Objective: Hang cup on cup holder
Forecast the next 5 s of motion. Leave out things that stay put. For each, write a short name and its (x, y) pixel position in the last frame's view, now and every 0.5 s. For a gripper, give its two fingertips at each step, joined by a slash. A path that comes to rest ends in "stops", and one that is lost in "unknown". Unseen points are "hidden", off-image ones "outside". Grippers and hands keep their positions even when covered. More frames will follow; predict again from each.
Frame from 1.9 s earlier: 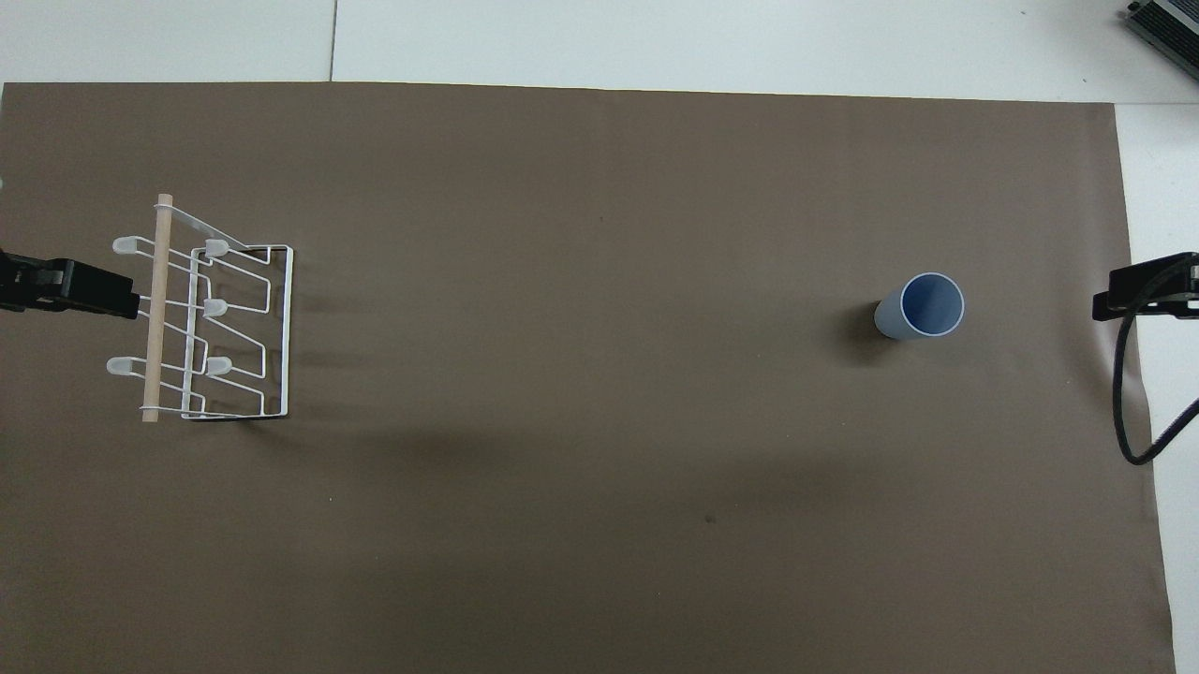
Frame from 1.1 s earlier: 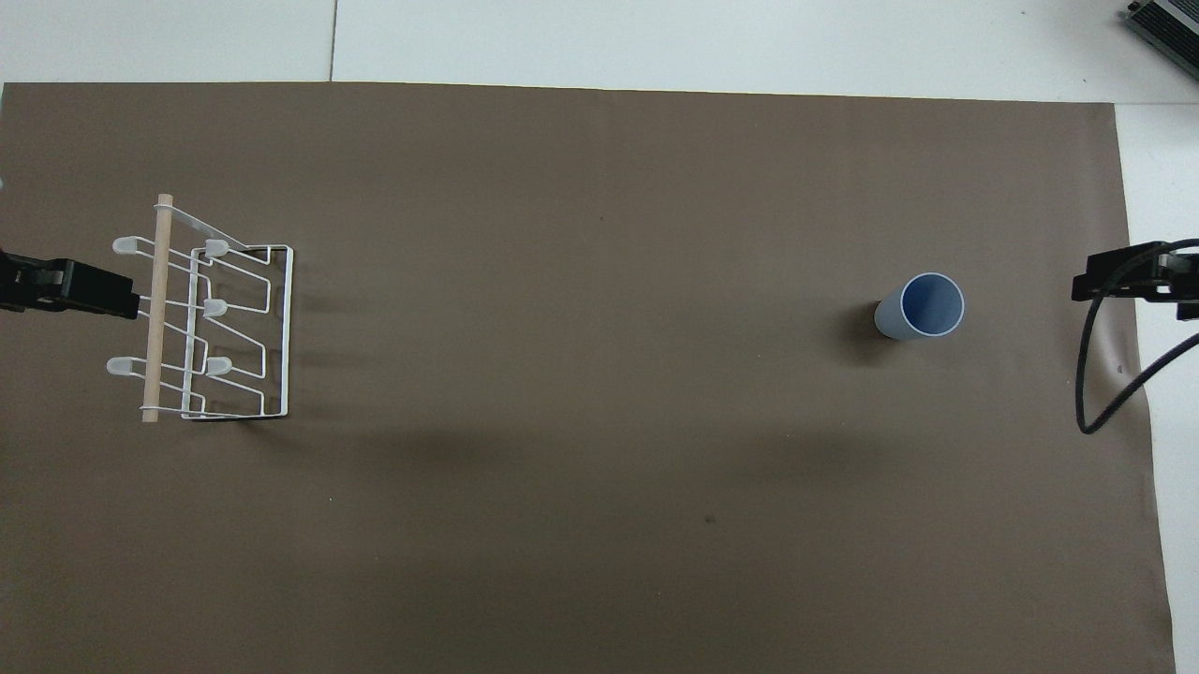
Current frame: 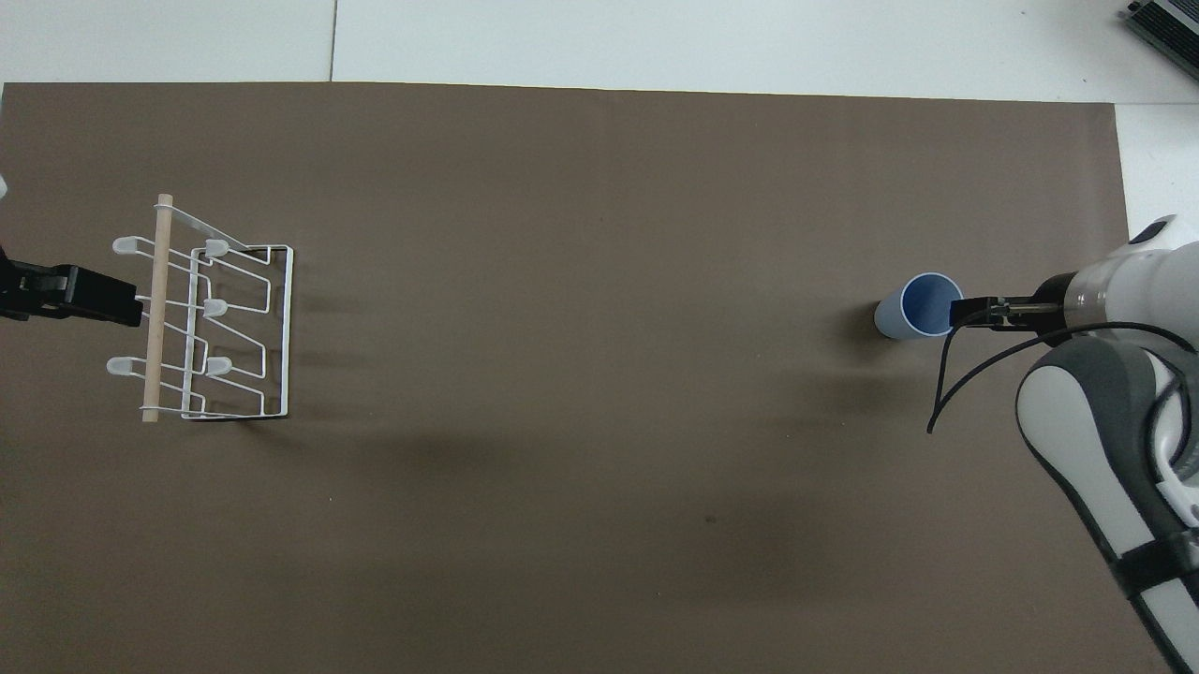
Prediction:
blue plastic cup: (920, 307) (920, 307) (920, 307) (921, 308) (924, 311) (925, 312) (917, 304) (874, 280) (805, 277) (735, 284) (646, 281)
robot's left gripper: (129, 313)/(23, 308) (147, 312)/(46, 310) (153, 317)/(53, 316) (153, 321)/(53, 320) (163, 343)/(65, 343) (210, 339)/(120, 373) (256, 313)/(192, 383) (285, 267)/(259, 362) (360, 240)/(365, 342) (455, 278)/(454, 378) (517, 287)/(518, 382)
robot's right gripper: (1029, 316)/(953, 313) (1009, 298)/(938, 295) (990, 314)/(922, 310) (975, 315)/(928, 313) (952, 312)/(948, 312) (953, 313)/(948, 312) (943, 307)/(939, 306) (900, 280)/(897, 279) (820, 276)/(817, 276) (745, 280)/(743, 280) (663, 278)/(661, 278)

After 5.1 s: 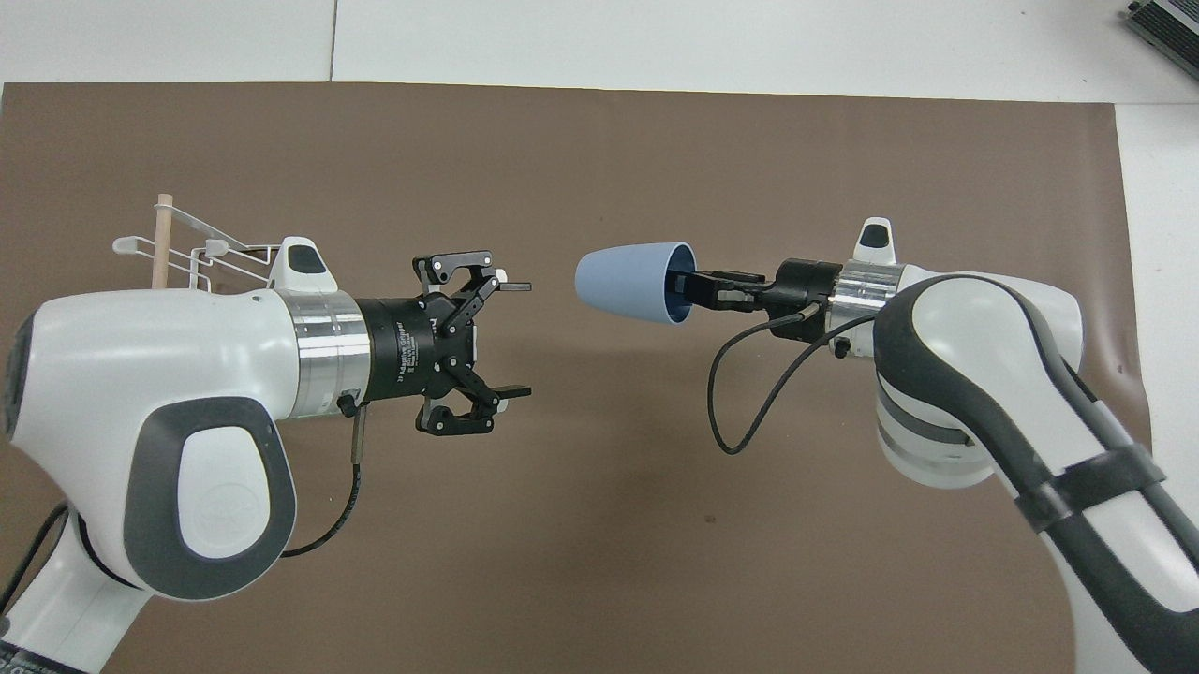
blue plastic cup: (637, 281) (603, 271) (597, 243) (586, 228) stops
robot's left gripper: (522, 287)/(523, 382) (527, 252)/(540, 344) (526, 219)/(535, 314) (482, 173)/(497, 271) (467, 146)/(484, 249) (529, 172)/(532, 274) (539, 179)/(539, 281) (533, 177)/(534, 250) stops
robot's right gripper: (656, 277)/(654, 277) (623, 266)/(621, 266) (619, 237)/(617, 237) (608, 223)/(605, 223) (606, 224)/(604, 223) (600, 227)/(597, 227) stops

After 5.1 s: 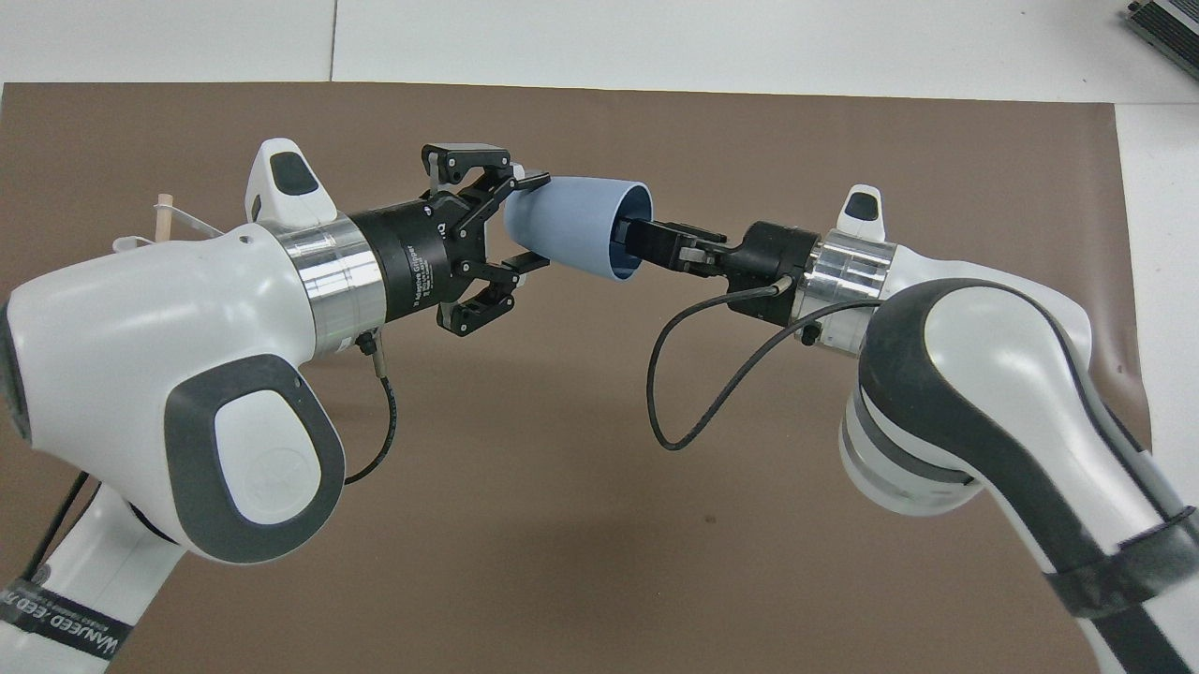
blue plastic cup: (579, 225) (579, 225) (535, 209) (491, 215) (414, 241) (327, 234) (220, 189) (182, 178) (198, 206) (210, 230) (217, 243)
robot's left gripper: (539, 177)/(540, 250) (538, 177)/(539, 249) (496, 160)/(501, 233) (455, 170)/(449, 237) (391, 195)/(365, 252) (312, 183)/(264, 228) (167, 116)/(109, 158) (153, 107)/(88, 140) (182, 151)/(119, 179) (195, 174)/(133, 200) (200, 187)/(138, 211)
robot's right gripper: (603, 222)/(590, 221) (627, 227)/(588, 224) (643, 222)/(598, 226) (703, 201)/(638, 231) (816, 215)/(750, 252) (892, 237)/(808, 252) (1002, 264)/(908, 274) (1097, 298)/(994, 301) (1115, 314)/(1012, 313) (1144, 319)/(1038, 316) (1125, 314)/(1018, 314)

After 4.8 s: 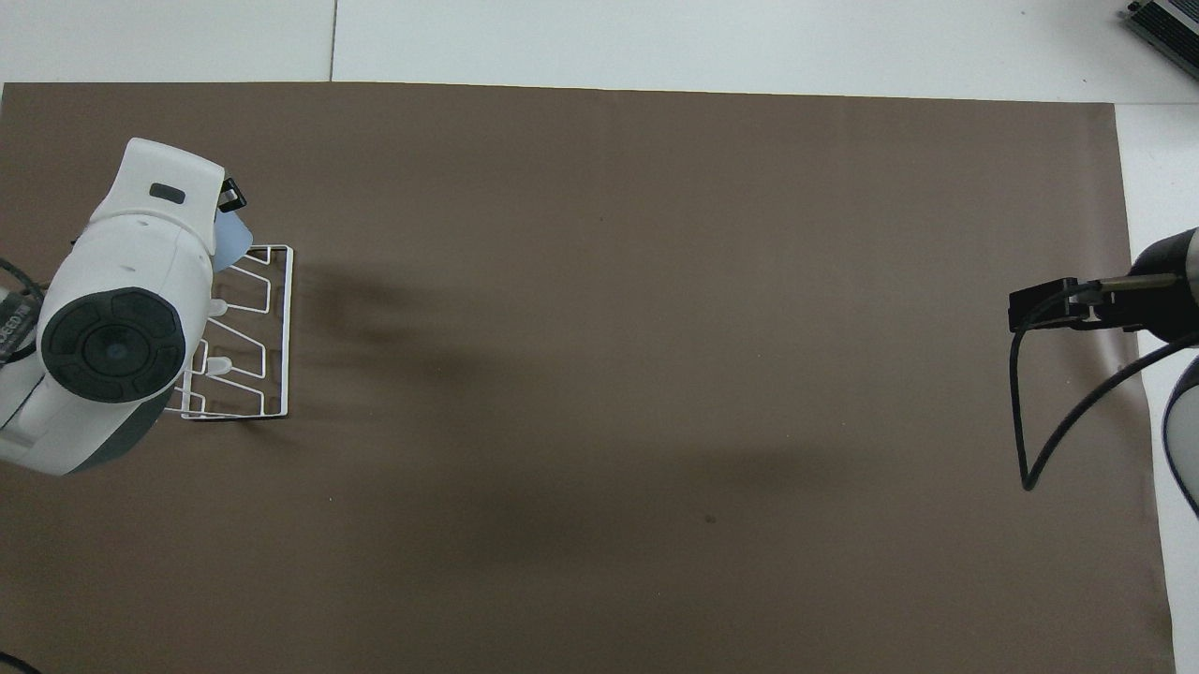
blue plastic cup: (212, 236) (223, 251) (238, 263) stops
robot's left gripper: (199, 180)/(136, 204) (203, 194)/(142, 218) (218, 190)/(133, 223) (239, 187)/(163, 228) (277, 170)/(203, 223) (268, 233)/(170, 264) (218, 302)/(114, 312) (190, 326)/(85, 325) (176, 331)/(68, 329) (184, 331)/(79, 329) (179, 342)/(73, 338)

